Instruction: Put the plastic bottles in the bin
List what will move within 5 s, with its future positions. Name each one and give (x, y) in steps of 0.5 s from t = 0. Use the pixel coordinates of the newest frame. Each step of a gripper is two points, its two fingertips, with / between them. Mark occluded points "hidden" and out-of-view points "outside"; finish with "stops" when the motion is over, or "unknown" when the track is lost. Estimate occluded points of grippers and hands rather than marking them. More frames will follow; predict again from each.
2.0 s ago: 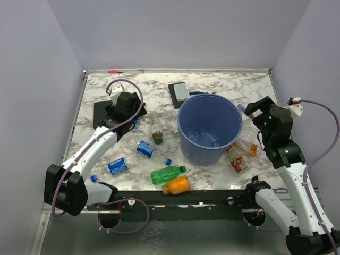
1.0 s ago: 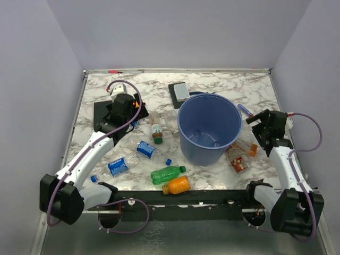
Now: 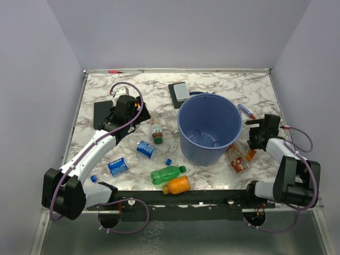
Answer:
large clear bottle: (244, 135) (246, 125) (247, 115) (245, 132) (244, 138) stops
robot's right gripper: (247, 124)/(249, 141) (248, 121)/(250, 135) (258, 108)/(260, 116) (269, 86)/(276, 103) (250, 117)/(258, 132) (247, 119)/(257, 134) (247, 116)/(259, 129) (240, 128)/(252, 139) (228, 140)/(240, 150) (232, 139)/(245, 150) (231, 137)/(244, 149)

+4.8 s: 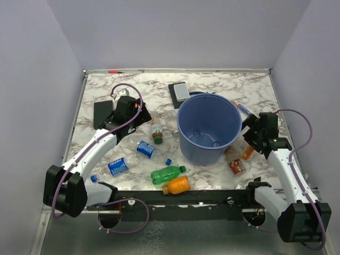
red-capped bottle: (233, 159) (233, 159) (229, 161) (228, 158) (241, 134) (259, 94) (225, 73) (197, 78) (195, 83) (199, 84) (201, 80)
robot's left gripper: (133, 122)/(149, 114) (134, 122)/(150, 115) (134, 122)/(150, 115) (134, 122)/(150, 114) (134, 122)/(150, 115) (125, 106)/(141, 97) (146, 61)/(162, 60) (176, 65)/(186, 81) (191, 79)/(197, 97) (196, 85)/(200, 104) (196, 90)/(198, 110)
robot's right gripper: (236, 130)/(249, 142) (226, 148)/(240, 161) (223, 157)/(237, 169) (222, 160)/(232, 169) (235, 135)/(244, 144) (261, 85)/(271, 96) (214, 67)/(218, 66) (189, 83)/(193, 74) (193, 83)/(196, 73) (198, 84)/(198, 76) (200, 81)/(200, 75)

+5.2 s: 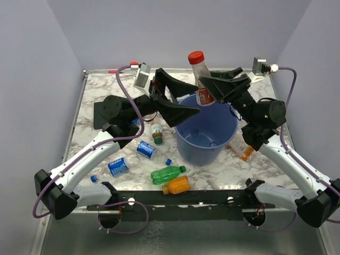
red-capped bottle: (201, 79) (206, 82) (204, 83) (200, 84) (204, 91) (211, 104) hidden hidden (206, 148) hidden hidden
robot's left gripper: (198, 88)/(200, 108) (190, 85)/(196, 104) (202, 89)/(206, 107) (208, 92)/(210, 102) (202, 93)/(207, 103) (202, 103)/(211, 112) (194, 112)/(209, 129) (162, 91)/(186, 99) (121, 91)/(140, 83) (111, 107)/(130, 98) (112, 108)/(131, 99)
robot's right gripper: (200, 78)/(199, 72) (209, 82)/(207, 75) (201, 82)/(199, 75) (199, 83)/(197, 77) (217, 86)/(223, 78) (257, 106)/(271, 111) (258, 116)/(273, 124) (259, 115)/(275, 125) (246, 104)/(262, 118) (257, 75)/(271, 92) (272, 93)/(279, 111)

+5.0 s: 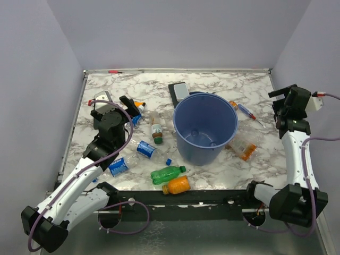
small orange bottle: (229, 106) (229, 106) (229, 106) (229, 106) hidden hidden (249, 66) (228, 77) (212, 107) (215, 107) (214, 102)
robot's left gripper: (112, 108)/(131, 99) (117, 109)/(136, 101) (119, 109)/(138, 102) (120, 109)/(139, 102) (121, 109)/(140, 102) (121, 109)/(140, 102) (120, 108)/(139, 101) (138, 73)/(156, 73) (198, 102)/(205, 112) (197, 102)/(203, 116) (203, 100)/(206, 115)
robot's right gripper: (272, 92)/(279, 110) (243, 95)/(252, 109) (231, 100)/(242, 112) (226, 105)/(237, 114) (228, 105)/(236, 112) (241, 80)/(250, 88) (259, 55)/(267, 64) (220, 68)/(225, 67) (209, 95)/(213, 90) (213, 94)/(218, 88) (213, 88)/(216, 83)

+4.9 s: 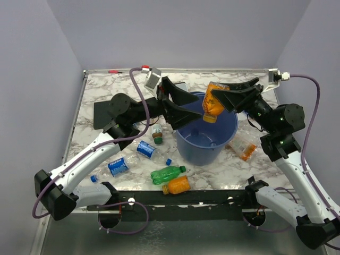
small orange bottle: (215, 102) (212, 100) (206, 95) (198, 87) (194, 84) (208, 102) (208, 122) (195, 137) stops
robot's left gripper: (199, 97)/(202, 113) (209, 105)/(211, 118) (211, 110)/(213, 115) (192, 91)/(198, 97) (185, 91)/(192, 96) (194, 98)/(201, 104) (196, 117)/(203, 126) (194, 106)/(211, 122) (139, 87)/(163, 87) (118, 102)/(139, 96) (121, 102)/(142, 97)
robot's right gripper: (213, 89)/(217, 84) (210, 88)/(214, 81) (207, 88)/(213, 78) (246, 98)/(259, 93) (251, 113)/(266, 115) (247, 113)/(263, 115) (247, 115)/(263, 117) (249, 115)/(265, 118) (248, 112)/(266, 123) (250, 120)/(265, 134) (252, 122)/(264, 137)

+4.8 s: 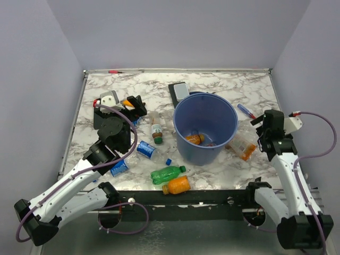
large clear bottle: (245, 138) (245, 138) (245, 137) (245, 135) (245, 134) (245, 133) (246, 130) (264, 95) (268, 62) (256, 60) (254, 63)
robot's left gripper: (118, 102)/(139, 96) (127, 102)/(148, 98) (132, 103)/(153, 101) (135, 104)/(157, 103) (137, 104)/(159, 103) (140, 105)/(161, 105) (140, 105)/(161, 105) (138, 105)/(160, 104) (140, 87)/(160, 87) (201, 76)/(208, 85) (223, 85)/(223, 97)
robot's right gripper: (258, 121)/(269, 137) (246, 126)/(260, 139) (237, 137)/(250, 148) (237, 132)/(250, 144) (244, 122)/(251, 139) (248, 126)/(249, 144) (247, 128)/(249, 141) (272, 85)/(275, 96) (269, 56)/(273, 59) (260, 60)/(258, 56) (258, 63)/(255, 57)

